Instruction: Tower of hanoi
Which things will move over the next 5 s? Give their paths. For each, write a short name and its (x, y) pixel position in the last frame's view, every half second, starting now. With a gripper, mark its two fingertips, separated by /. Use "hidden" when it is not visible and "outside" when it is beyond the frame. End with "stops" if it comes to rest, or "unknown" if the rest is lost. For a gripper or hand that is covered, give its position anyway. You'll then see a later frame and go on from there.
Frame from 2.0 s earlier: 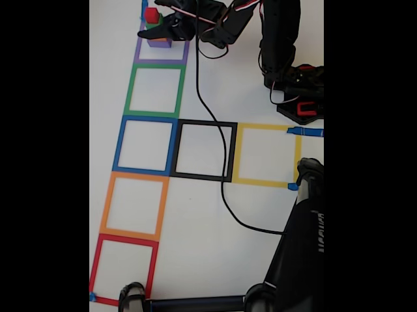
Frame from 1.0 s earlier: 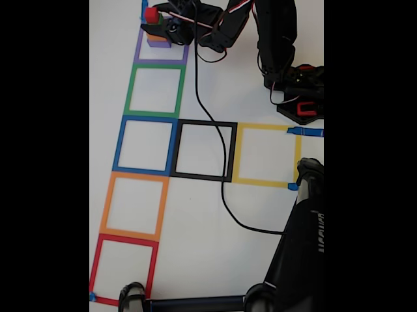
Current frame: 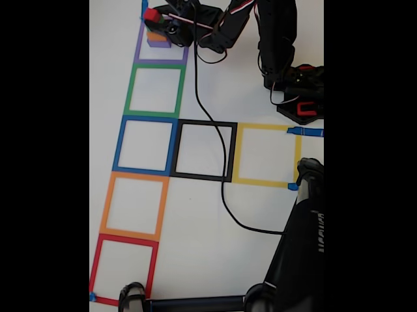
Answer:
small red cube: (151, 15) (146, 13) (144, 9) (147, 0) (162, 12) (166, 47) (166, 65) (168, 70) (163, 77) (160, 81) (162, 84)
black robot gripper: (145, 21)/(153, 10) (141, 21)/(149, 8) (141, 18)/(148, 5) (152, 6)/(157, 0) (160, 26)/(164, 7) (163, 57)/(166, 40) (161, 74)/(165, 59) (164, 79)/(167, 64) (158, 84)/(162, 71) (156, 88)/(160, 74) (155, 100)/(159, 75)

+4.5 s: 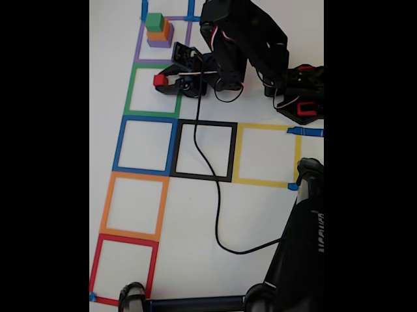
black robot gripper: (156, 88)/(160, 74) (155, 100)/(159, 75) (147, 84)/(151, 62) (159, 57)/(162, 42) outside outside (157, 6)/(168, 0) (147, 18)/(164, 0) (147, 29)/(165, 2) (147, 38)/(165, 5) (143, 40)/(160, 8)

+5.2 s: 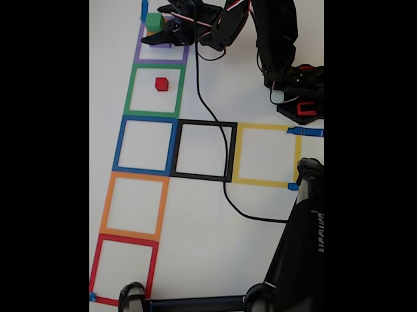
green cube: (154, 23) (154, 23) (154, 21) (149, 21) (145, 19) (149, 7) (159, 10) (150, 42) (149, 79) (149, 100) (149, 121)
black robot gripper: (141, 40)/(158, 9) (145, 36)/(158, 11) (147, 29)/(158, 12) (143, 29)/(153, 12) (141, 27)/(150, 9) (148, 16)/(154, 2) (159, 25)/(162, 1) (152, 57)/(152, 31) (151, 93)/(148, 66) (150, 112)/(147, 88) (149, 132)/(146, 110)

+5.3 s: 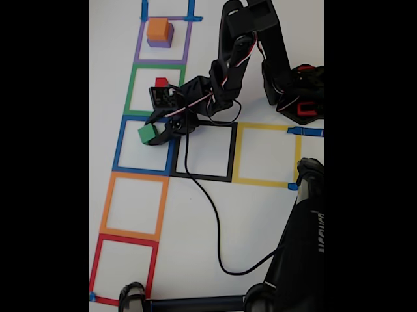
black robot gripper: (149, 144)/(146, 123) (150, 150)/(145, 125) (151, 149)/(144, 123) (145, 119)/(142, 105) (158, 68)/(157, 57) (174, 26)/(173, 13) (173, 44)/(176, 22) (156, 79)/(161, 49) (152, 82)/(158, 53) (154, 88)/(160, 59) (158, 96)/(162, 67)

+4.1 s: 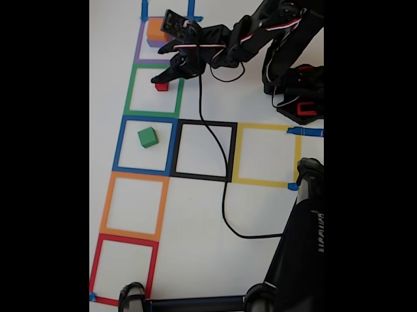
small red cube: (162, 84) (162, 84) (162, 84) (162, 84) (162, 84) (158, 83) (146, 76) (148, 63) (150, 49) (143, 85) (135, 119)
black robot gripper: (151, 81)/(158, 52) (155, 89)/(161, 60) (159, 97)/(163, 69) (156, 96)/(160, 73) (157, 92)/(160, 77) (154, 91)/(156, 76) (142, 86)/(144, 69) (146, 75)/(146, 55) (150, 64)/(149, 41) (143, 97)/(141, 77) (134, 129)/(131, 111)

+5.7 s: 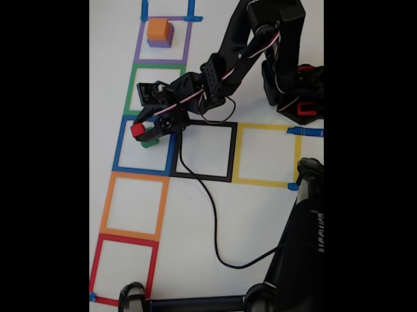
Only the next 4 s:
black robot gripper: (137, 139)/(134, 123) (138, 140)/(136, 124) (140, 139)/(138, 123) (141, 141)/(138, 123) (140, 144)/(136, 124) (134, 133)/(130, 115) (127, 113)/(125, 101) outside outside

